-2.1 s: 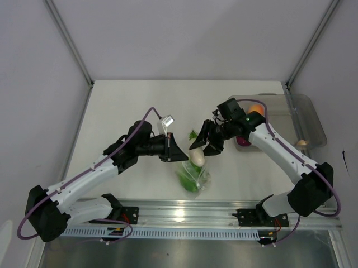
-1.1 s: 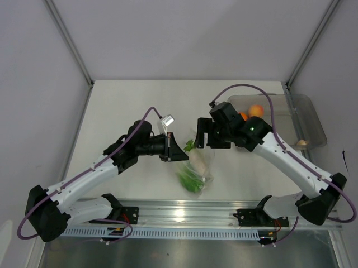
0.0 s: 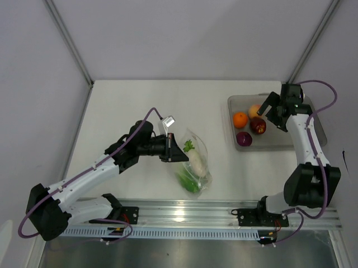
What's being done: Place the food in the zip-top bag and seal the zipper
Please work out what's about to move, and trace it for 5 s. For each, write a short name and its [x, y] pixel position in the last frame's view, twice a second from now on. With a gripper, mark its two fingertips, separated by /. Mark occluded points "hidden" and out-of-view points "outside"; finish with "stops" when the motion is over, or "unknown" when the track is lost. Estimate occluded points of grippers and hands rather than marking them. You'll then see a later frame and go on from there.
red apple: [258, 126] [260, 127] [260, 128] [255, 124] [228, 112] [192, 137] [191, 153] [188, 147] [186, 148] stops
robot's left gripper: [188, 159]/[188, 159] [188, 159]/[188, 159] [188, 159]/[188, 159] [188, 159]/[188, 159] [188, 159]/[188, 159] [187, 160]/[187, 160] [187, 160]/[187, 160] [187, 160]/[187, 160] [187, 160]/[187, 160] [184, 153]/[184, 153] [183, 157]/[183, 157]
robot's right gripper: [260, 115]/[277, 126] [257, 121]/[271, 132] [253, 124]/[266, 134] [255, 121]/[267, 131] [214, 109]/[229, 111] [184, 139]/[200, 136] [184, 147]/[203, 144] [195, 146]/[215, 143] [202, 155]/[207, 154] [202, 143]/[202, 143] [202, 152]/[202, 152]

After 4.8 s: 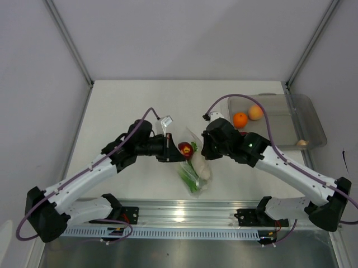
clear zip-top bag: [194, 162] [192, 158] [184, 149] [184, 154] [187, 162] stops
green lettuce: [190, 178] [190, 173] [176, 165] [177, 171] [180, 177] stops
white radish with green leaves: [200, 164] [200, 162] [190, 156] [191, 161] [194, 166] [195, 167] stops
red apple: [185, 150] [186, 148] [178, 137] [179, 145] [184, 150] stops
yellow-pink peach: [256, 112] [256, 112] [256, 112] [256, 112] [256, 112] [256, 112] [256, 112] [255, 113] [254, 111] [246, 103] [226, 128]
robot's left gripper: [185, 158]/[185, 158] [180, 144]/[180, 144] [182, 150]/[182, 150] [181, 154]/[181, 154] [182, 151]/[182, 151] [182, 151]/[182, 151] stops
robot's right gripper: [202, 152]/[202, 152] [204, 140]/[204, 140] [201, 146]/[201, 146] [203, 146]/[204, 146] [208, 119]/[228, 118] [252, 103]/[268, 114] [255, 104]/[267, 117] [252, 107]/[263, 119] [251, 107]/[260, 117] [234, 94]/[247, 101] [195, 145]/[209, 142]

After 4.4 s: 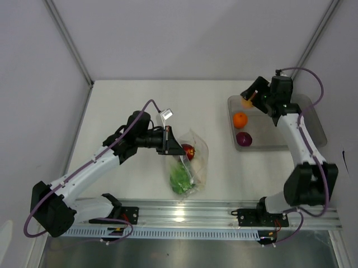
clear zip-top bag: [187, 163] [187, 164] [186, 164] [186, 165] [186, 165] [189, 161] [190, 158] [191, 157] [194, 160] [181, 149] [182, 148]
green lettuce: [181, 179] [181, 179] [181, 179] [181, 179] [181, 179] [189, 178] [190, 176] [190, 175] [192, 177] [172, 169] [172, 167]
white radish with green leaves: [197, 167] [197, 169] [197, 171] [197, 171] [197, 171] [199, 169] [200, 168] [201, 167] [204, 168] [187, 155] [187, 154]
red apple: [187, 152] [186, 152] [185, 152] [184, 153] [184, 153] [185, 152] [185, 149] [186, 148] [188, 151] [175, 142] [175, 141]
yellow-pink peach: [248, 100] [228, 125] [208, 149] [196, 162] [196, 163] [192, 165] [190, 166] [188, 167] [189, 169] [180, 162] [179, 162]
robot's left gripper: [185, 153]/[185, 153] [184, 152]/[184, 152] [183, 153]/[183, 153] [181, 155]/[181, 155] [181, 155]/[181, 155] [180, 156]/[180, 156] [179, 157]/[179, 157] [179, 152]/[179, 152] [179, 163]/[179, 163] [178, 152]/[178, 152] [179, 149]/[179, 149]
robot's right gripper: [242, 95]/[254, 103] [198, 138]/[212, 135] [185, 161]/[201, 155] [189, 155]/[208, 149] [202, 154]/[218, 151] [203, 155]/[203, 155] [199, 149]/[199, 149] [198, 147]/[198, 147] [197, 154]/[197, 154] [198, 145]/[198, 145] [195, 146]/[195, 146]

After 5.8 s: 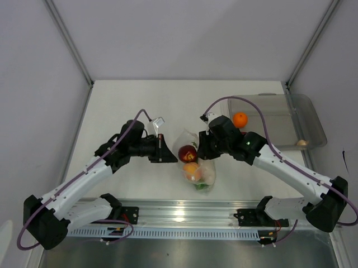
clear zip-top bag: [195, 160] [182, 164] [183, 164] stops
green lettuce: [199, 177] [179, 180] stops
white radish with green leaves: [206, 169] [190, 165] [190, 166] [191, 166] [191, 166] [191, 166] [191, 166] [191, 166] hidden hidden hidden
red apple: [188, 154] [176, 152] [177, 153] stops
orange: [240, 119] [240, 119] [240, 119] [240, 120] [239, 120] [239, 116] [215, 119] [190, 142] [190, 152] [194, 154] [194, 154]
robot's right gripper: [197, 155]/[200, 154] [203, 117]/[223, 114] [238, 107]/[255, 114] [238, 111]/[251, 120] [234, 117]/[247, 126] [236, 115]/[246, 121] [202, 114]/[215, 114] [183, 149]/[195, 144] [181, 152]/[199, 145] [199, 137]/[219, 133] [238, 126]/[257, 132]

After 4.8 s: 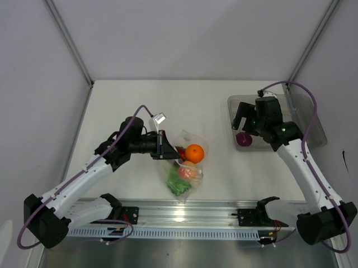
purple onion: [244, 139] [244, 139] [244, 139] [244, 138] [245, 134] [243, 128] [218, 123] [193, 141] [184, 154] [182, 155] [182, 157]
robot's right gripper: [233, 123]/[253, 129] [245, 130]/[262, 140] [242, 132]/[258, 142] [238, 136]/[253, 145] [239, 138]/[249, 144] [243, 120]/[254, 127] [209, 117]/[222, 118] [182, 141]/[195, 139] [178, 142]/[197, 138] [239, 105]/[259, 113] [285, 119]/[300, 132]

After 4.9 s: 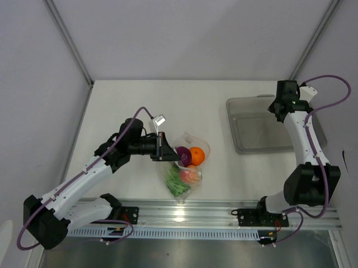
robot's right gripper: [279, 112]/[295, 125] [294, 129]/[306, 142] [299, 130]/[309, 142] [297, 137]/[306, 148] [297, 139]/[306, 149] [298, 142]/[305, 149] [299, 143]/[304, 148] [294, 134]/[299, 138] [260, 113]/[267, 115] [210, 124]/[217, 124] [191, 142]/[199, 139]

